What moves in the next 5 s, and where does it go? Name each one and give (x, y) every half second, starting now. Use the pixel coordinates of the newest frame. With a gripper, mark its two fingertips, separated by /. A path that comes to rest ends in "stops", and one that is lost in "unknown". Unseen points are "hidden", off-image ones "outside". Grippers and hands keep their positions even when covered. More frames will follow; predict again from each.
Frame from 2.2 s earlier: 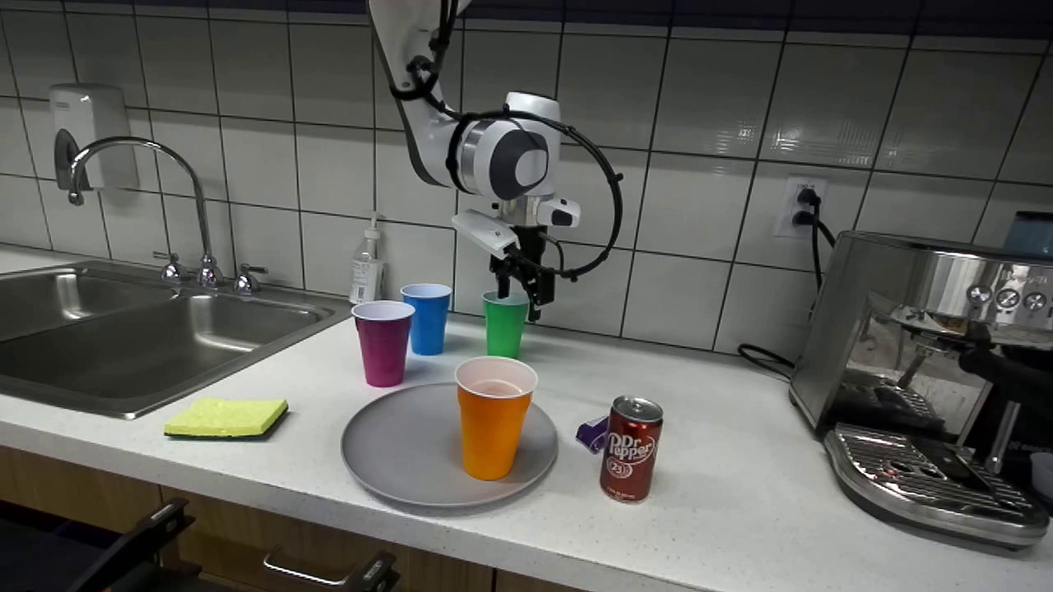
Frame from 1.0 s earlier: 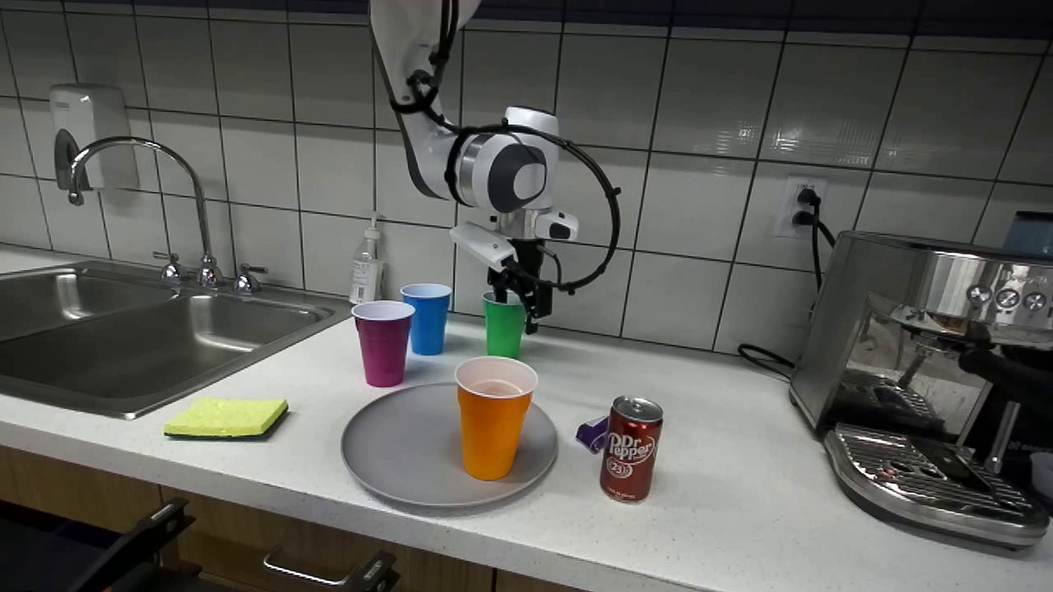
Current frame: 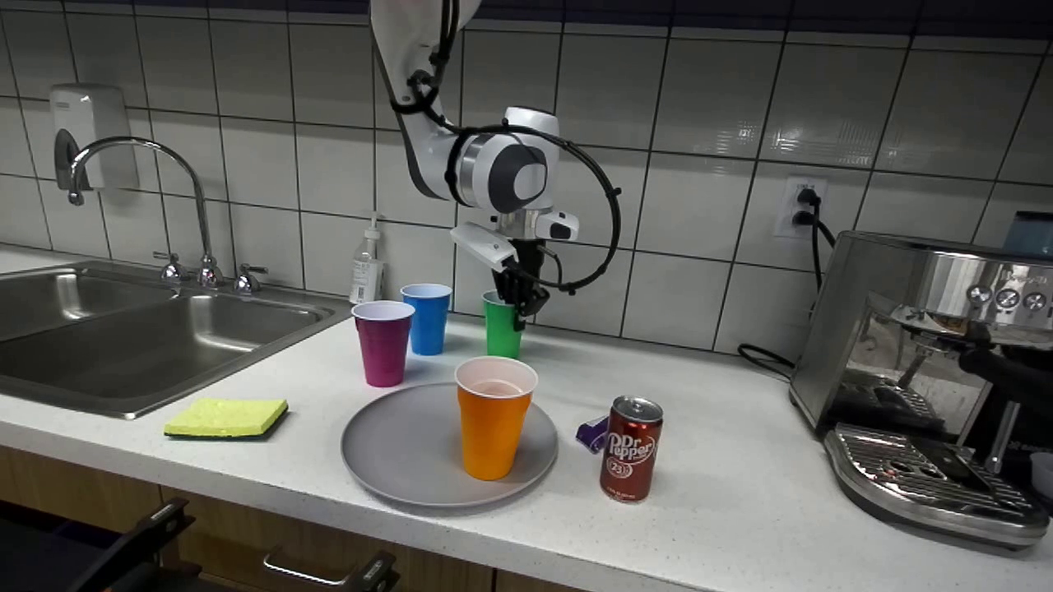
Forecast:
green plastic cup: (503, 326) (506, 322) (508, 319) (514, 317) (523, 316) (533, 314) (527, 321) (517, 330) (507, 339) (503, 346) (500, 353)
gripper: (519, 332)/(512, 327) (519, 329)/(518, 329) (520, 328)/(519, 327) (527, 310)/(526, 310) (546, 308)/(545, 308) (553, 313)/(552, 312) (542, 318)/(541, 317) (534, 327)/(533, 326) (527, 342)/(526, 341) (521, 350)/(520, 350) (517, 360)/(516, 359)

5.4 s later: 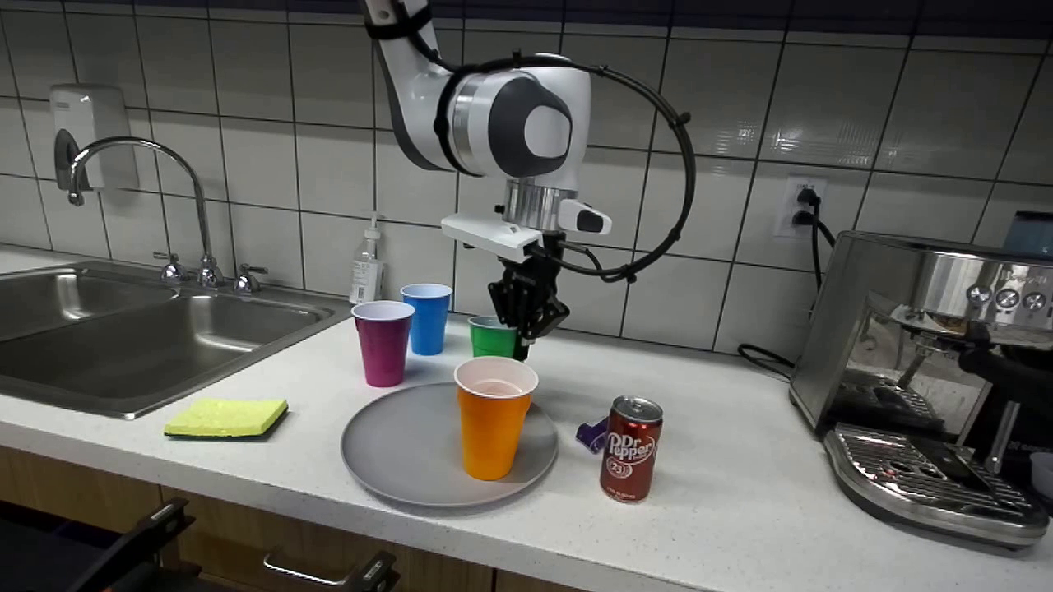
gripper: (519, 362)/(518, 361) (521, 366)/(519, 365) (529, 371)/(513, 364) (544, 370)/(501, 351) (552, 356)/(502, 336) (544, 330)/(497, 309) (519, 307)/(475, 287) (498, 297)/(457, 277) (484, 302)/(445, 283) (474, 300)/(436, 283) (467, 303)/(429, 288)

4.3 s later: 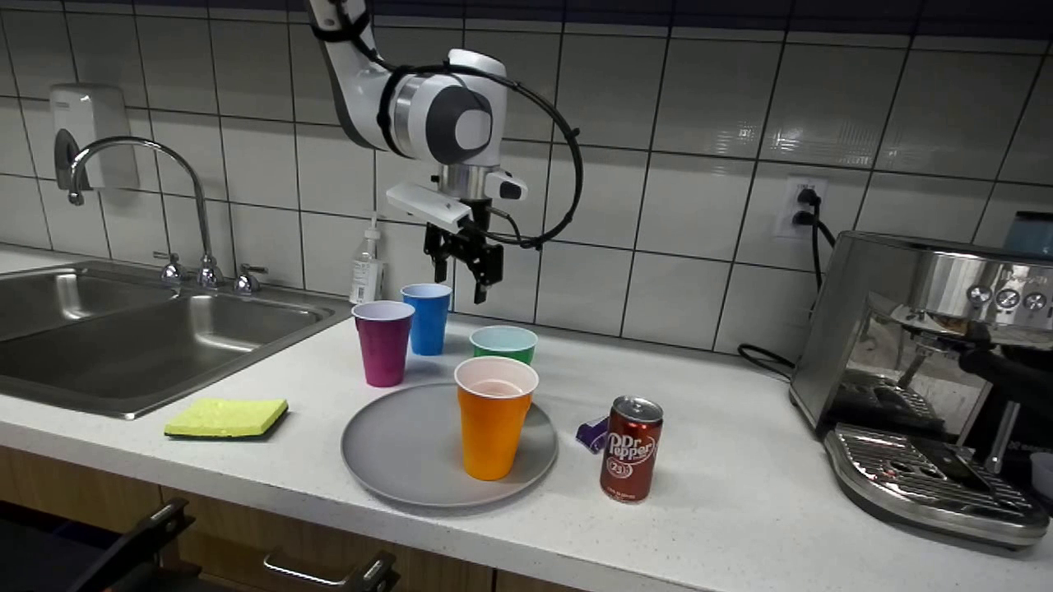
blue plastic cup: (426, 319) (426, 319) (426, 319) (426, 319) (430, 320) (434, 321) (452, 306) (462, 286) (464, 274) (459, 271) (453, 270)
gripper: (479, 302)/(441, 284) (469, 300)/(431, 283) (466, 308)/(428, 294) (461, 314)/(436, 305) (452, 312)/(449, 311) (453, 311)/(451, 310) (470, 299)/(468, 298) (482, 279)/(480, 278) (488, 263)/(486, 262) (481, 264)/(479, 263) (475, 259)/(473, 258)

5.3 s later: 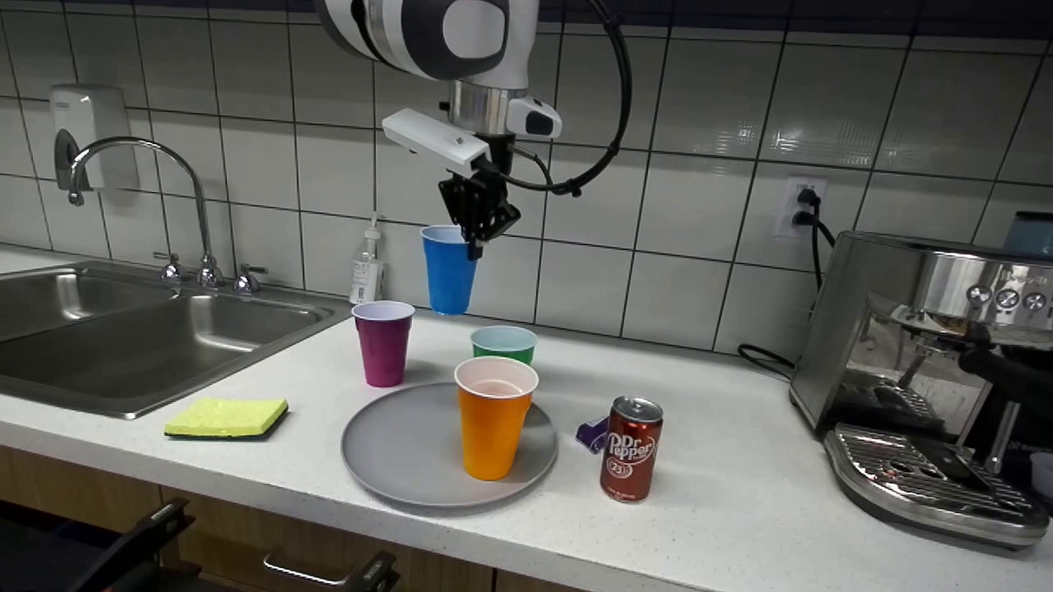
blue plastic cup: (449, 270) (445, 276) (434, 291) (426, 301) (415, 317) (405, 334) (396, 343) (409, 350) (411, 361) (411, 372) (411, 381)
gripper: (475, 259)/(472, 258) (473, 266)/(471, 265) (463, 280)/(460, 279) (455, 288)/(452, 287) (444, 301)/(441, 300) (433, 319)/(431, 318) (419, 328)/(417, 326) (427, 335)/(426, 333) (429, 345)/(427, 343) (427, 356)/(425, 354) (426, 366)/(424, 364)

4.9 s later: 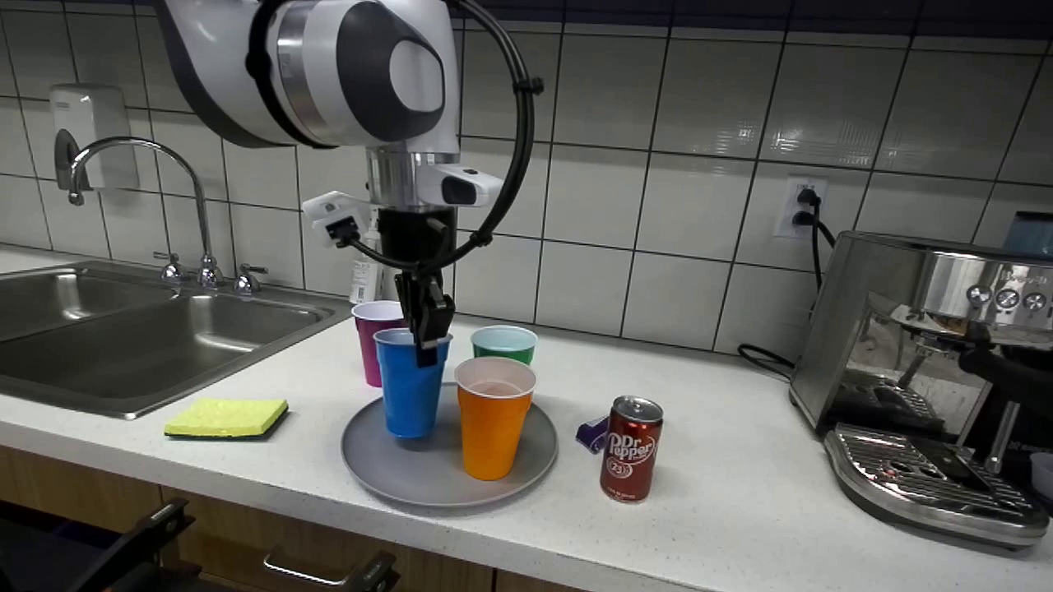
blue plastic cup: (411, 380) (411, 383) (411, 373) (410, 363) (409, 355) (405, 365) (401, 374) (399, 379) stops
gripper: (426, 365)/(425, 363) (426, 366)/(424, 365) (424, 368)/(422, 366) (430, 341)/(428, 339) (426, 340)/(424, 338) (420, 349)/(418, 347) (419, 359)/(417, 357) (417, 365)/(415, 364) (415, 372)/(413, 370) (418, 375)/(409, 368) (428, 378)/(398, 356)

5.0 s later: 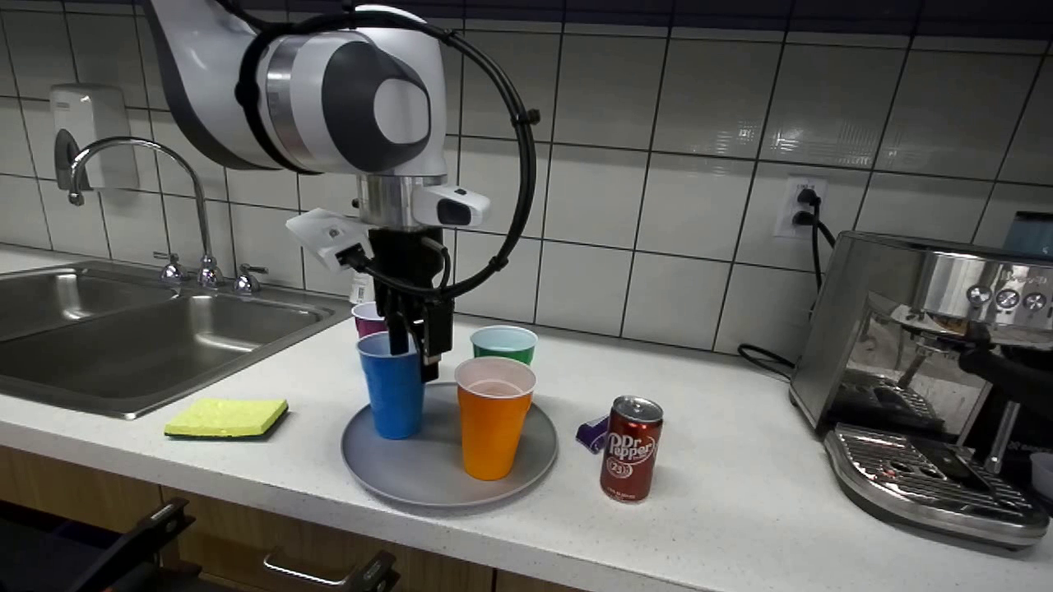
gripper: (428, 378)/(398, 356) (434, 367)/(396, 340) (431, 341)/(394, 314) (445, 308)/(406, 283) (468, 297)/(424, 276) (488, 298)/(440, 281) (494, 299)/(445, 283) (489, 298)/(440, 281) (478, 289)/(426, 274) (472, 299)/(418, 285) (456, 304)/(400, 292)

